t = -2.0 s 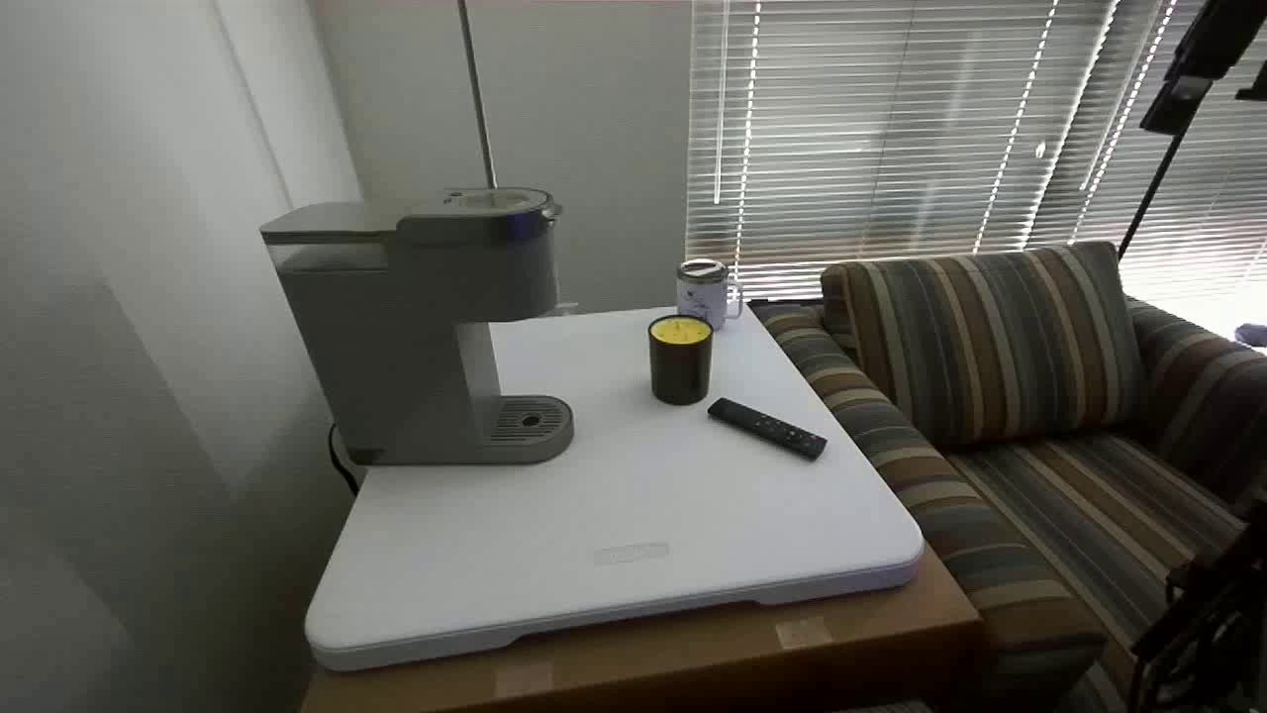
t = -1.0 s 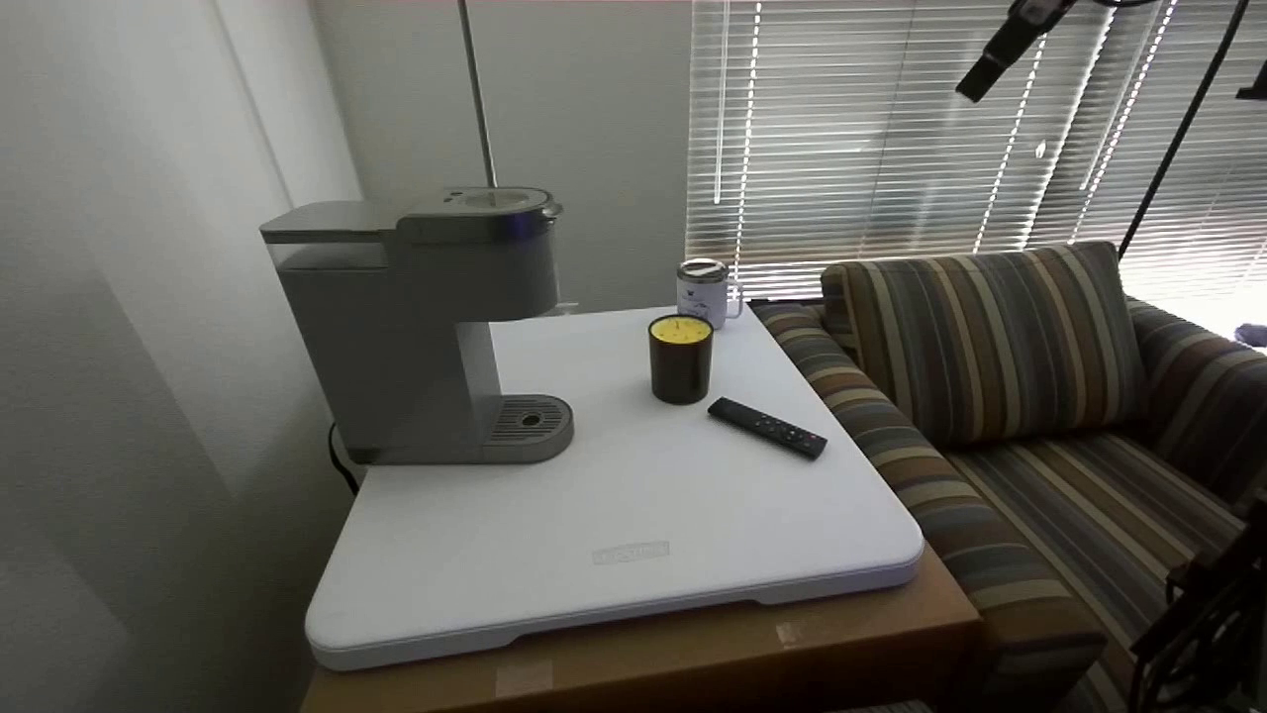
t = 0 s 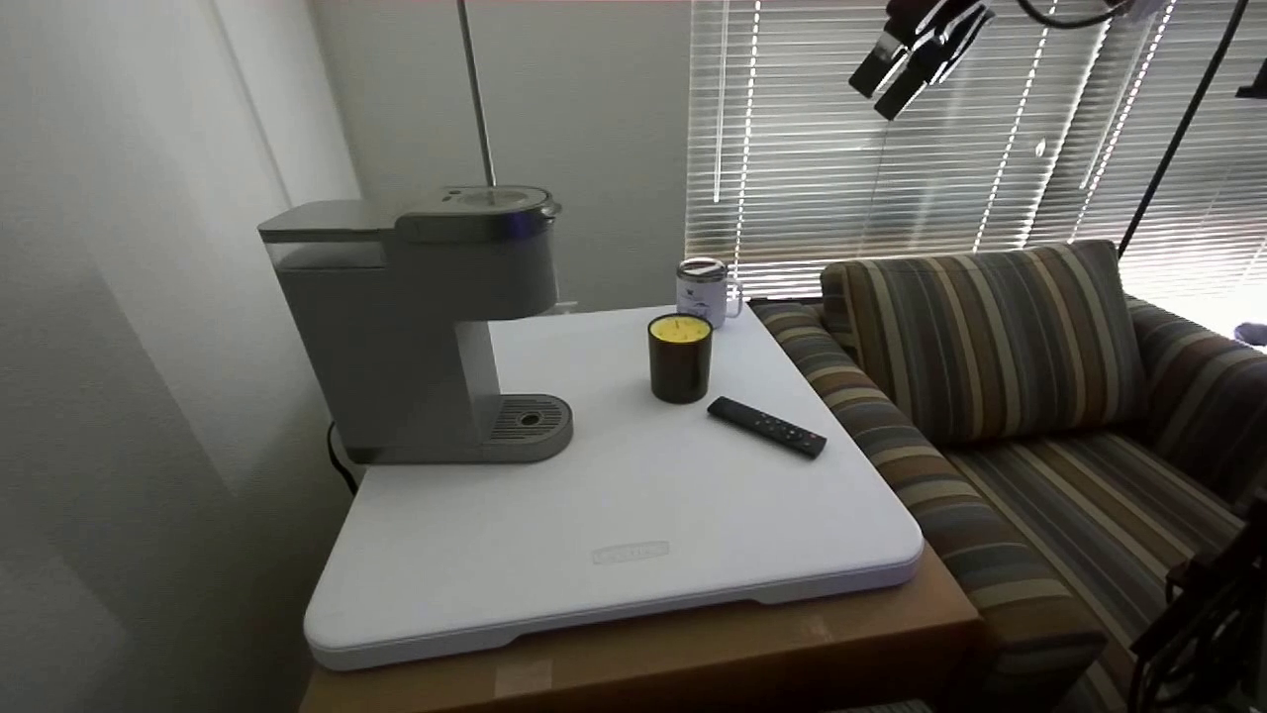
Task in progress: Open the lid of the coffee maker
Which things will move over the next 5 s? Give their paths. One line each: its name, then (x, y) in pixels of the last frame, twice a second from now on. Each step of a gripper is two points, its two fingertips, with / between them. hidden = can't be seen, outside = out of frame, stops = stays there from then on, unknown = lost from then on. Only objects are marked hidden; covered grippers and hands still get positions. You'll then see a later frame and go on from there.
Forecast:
gripper: (882, 112)/(862, 95) (810, 149)/(757, 126) (733, 185)/(670, 155) (717, 230)/(650, 212) (676, 235)/(616, 217) (601, 237)/(577, 225) (569, 231)/(568, 231) (553, 190)/(552, 190) (588, 211)/(588, 211) (577, 220)/(576, 220) (564, 224)/(564, 224)

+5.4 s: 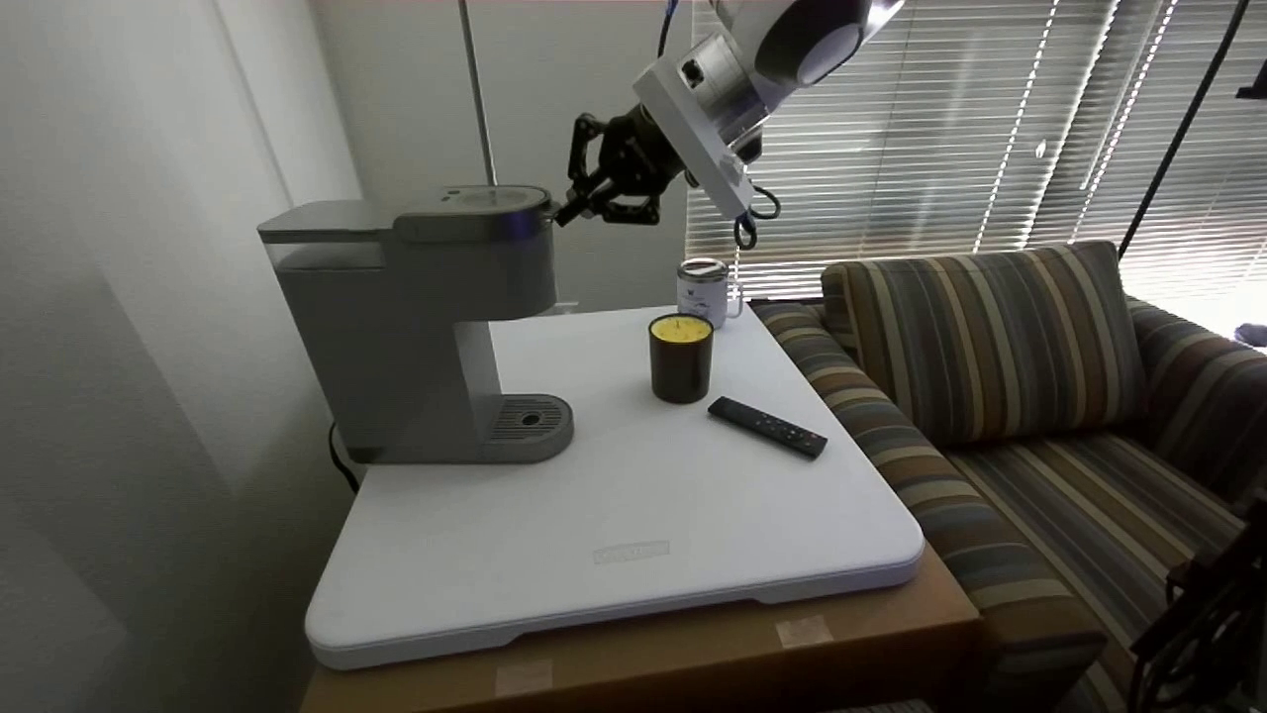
gripper: (564, 224)/(564, 224) (561, 215)/(561, 214) (550, 168)/(549, 167) (554, 177)/(554, 177) (553, 166)/(553, 165) (549, 163)/(549, 162) (546, 156)/(545, 155) (536, 122)/(535, 122) (564, 152)/(564, 152) (584, 197)/(583, 196) (584, 199)/(583, 198)

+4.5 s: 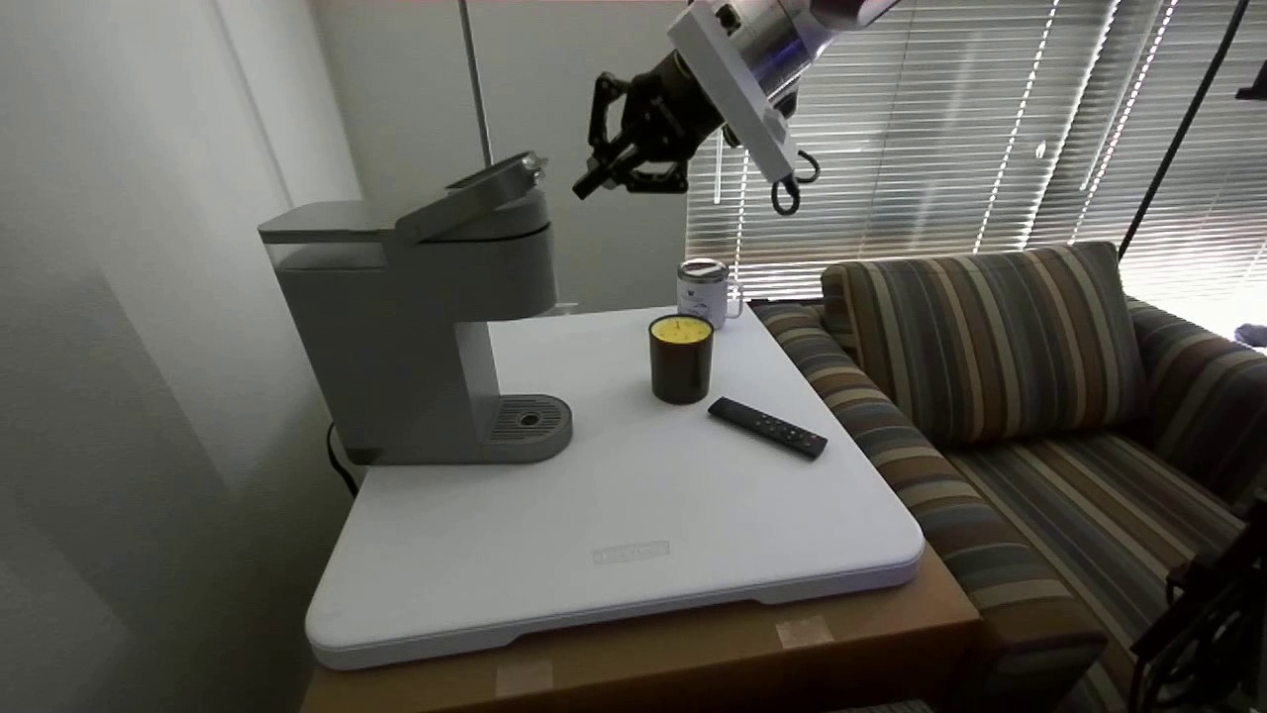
grey coffee maker lid: (473, 196) (473, 196) (473, 196) (473, 196) (473, 195) (471, 192) (466, 187) (460, 178) (453, 169) (441, 162) (424, 158)
gripper: (584, 195)/(583, 195) (584, 199)/(584, 198) (579, 194)/(579, 194) (570, 198)/(569, 197) (557, 200)/(556, 199) (547, 186)/(546, 185) (535, 169)/(535, 169) (516, 144)/(516, 143) (495, 116)/(494, 115) (462, 86)/(462, 85) (429, 78)/(428, 78)

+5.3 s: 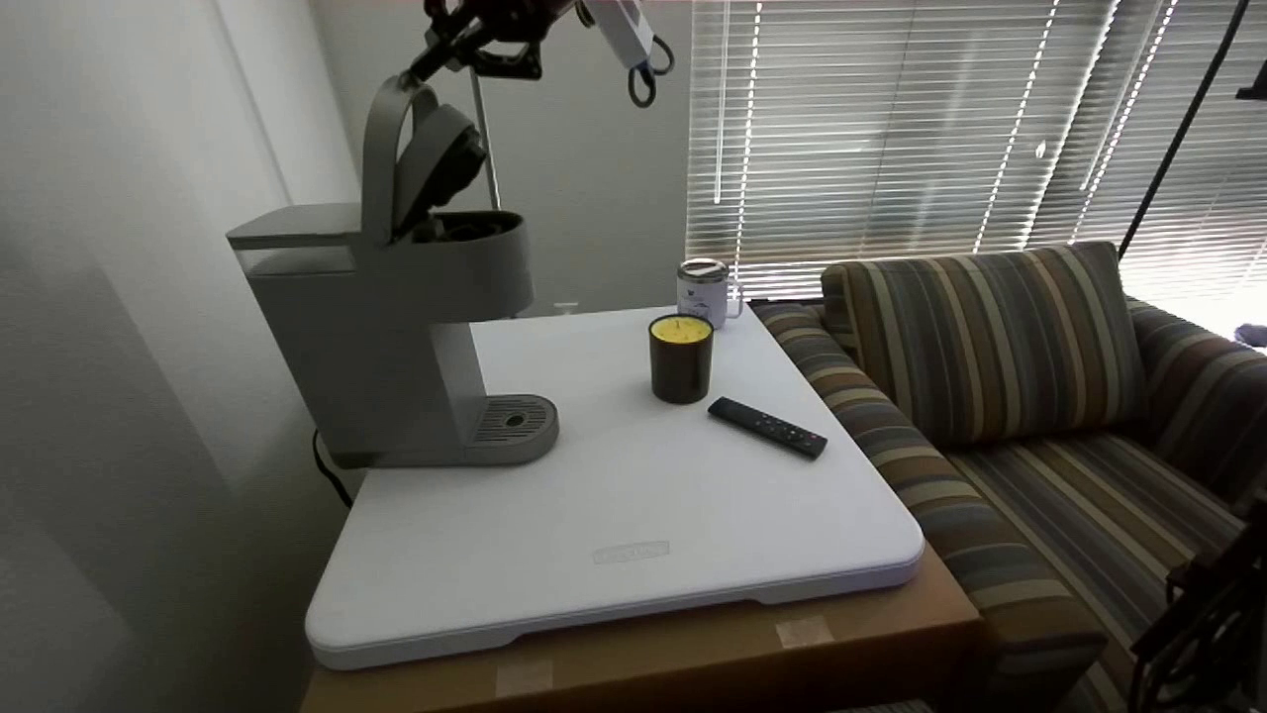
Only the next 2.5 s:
gripper: (422, 78)/(421, 77) (428, 77)/(428, 77) (468, 75)/(467, 74) (532, 78)/(524, 73) (600, 61)/(555, 31) (617, 58)/(557, 12)

